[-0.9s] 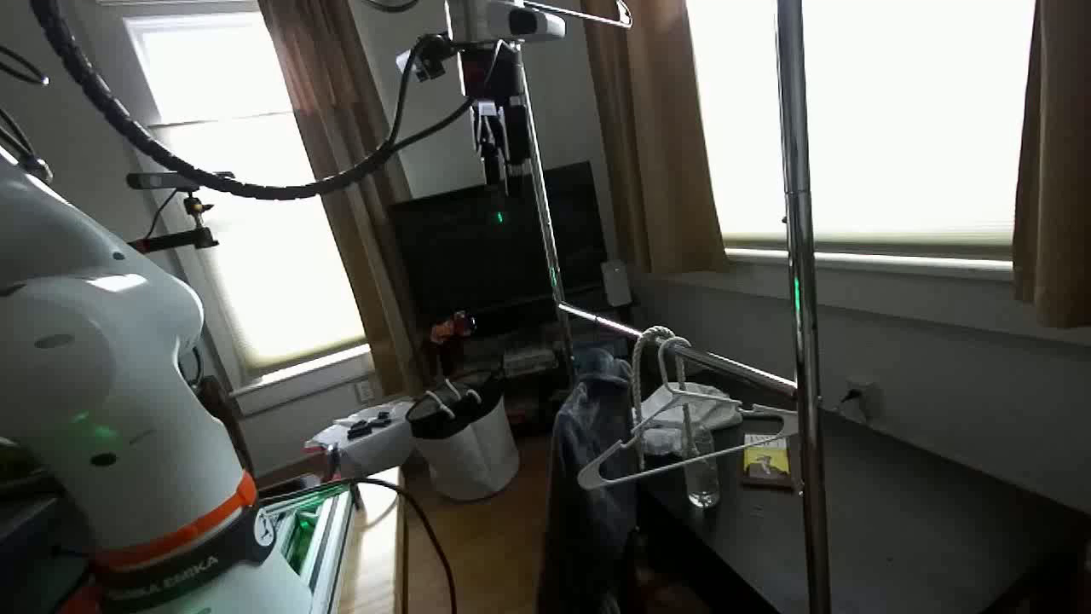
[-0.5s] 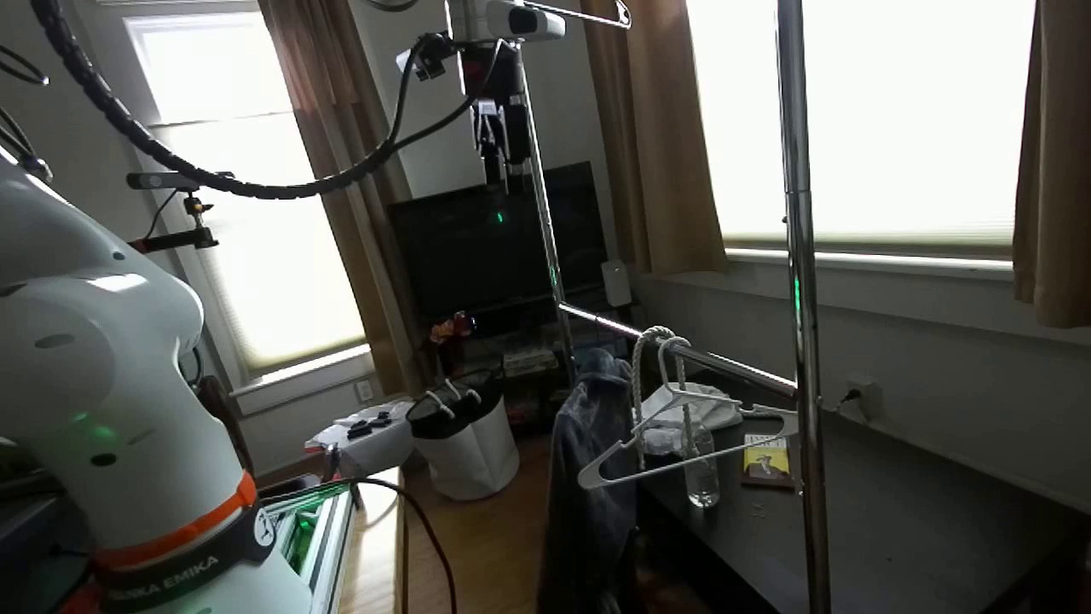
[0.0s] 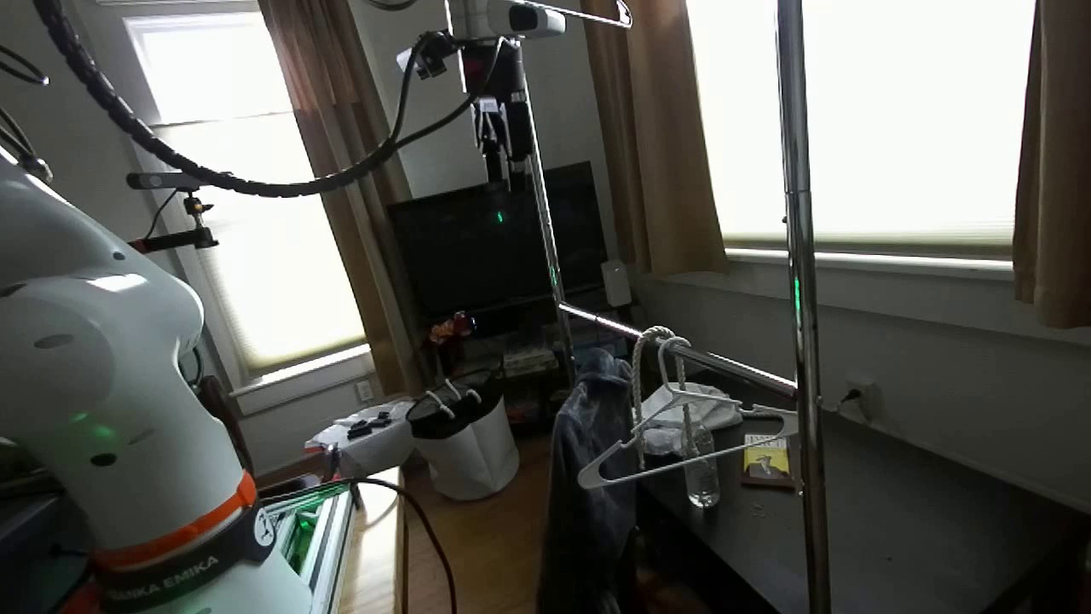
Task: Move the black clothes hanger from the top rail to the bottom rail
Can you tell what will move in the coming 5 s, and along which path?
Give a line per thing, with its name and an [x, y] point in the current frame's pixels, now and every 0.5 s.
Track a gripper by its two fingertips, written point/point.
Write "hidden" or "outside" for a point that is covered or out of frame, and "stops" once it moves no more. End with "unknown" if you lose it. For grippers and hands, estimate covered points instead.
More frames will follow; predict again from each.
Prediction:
black clothes hanger: [573, 3] [573, 3] [573, 3] [573, 3] [573, 3] [573, 3] [573, 3] [575, 3] hidden hidden [540, 51]
gripper: [519, 190]/[497, 182] [506, 85]/[473, 91] [513, 57]/[477, 66] outside outside outside outside outside outside outside [510, 39]/[507, 42]

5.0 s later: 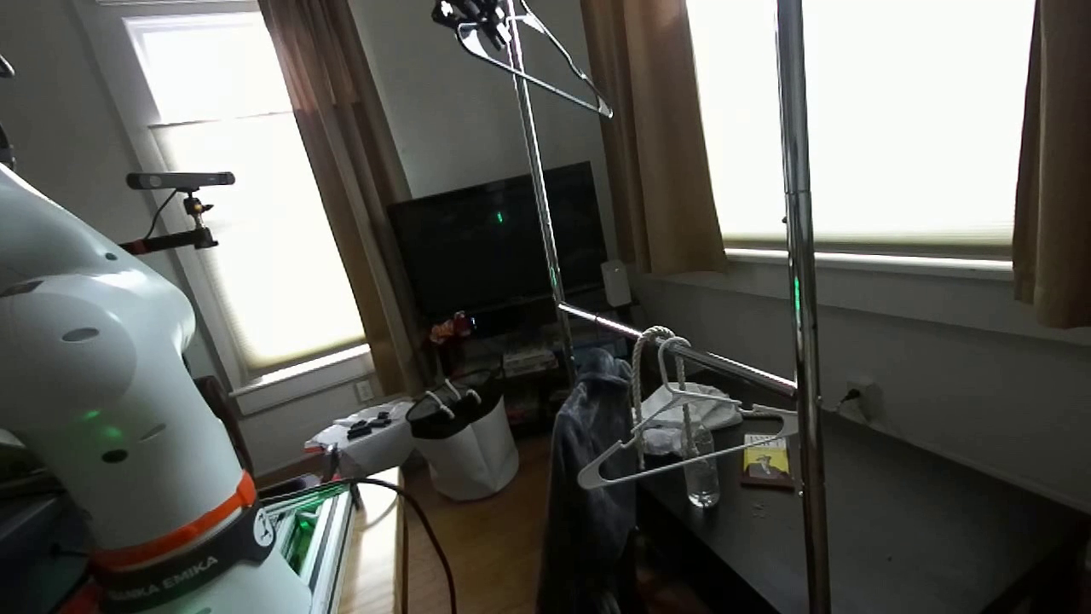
black clothes hanger: [540, 51] [542, 169] [484, 246] [444, 299] [435, 313] [452, 358] [497, 383] [545, 358] [587, 352] [642, 345] [659, 367]
gripper: [510, 39]/[507, 42] [522, 166]/[518, 166] [475, 247]/[472, 247] [390, 260]/[389, 259] [385, 260]/[385, 259] [377, 296]/[378, 295] [447, 328]/[445, 328] [487, 293]/[485, 293] [536, 305]/[535, 305] [599, 296]/[597, 296] [617, 322]/[614, 322]

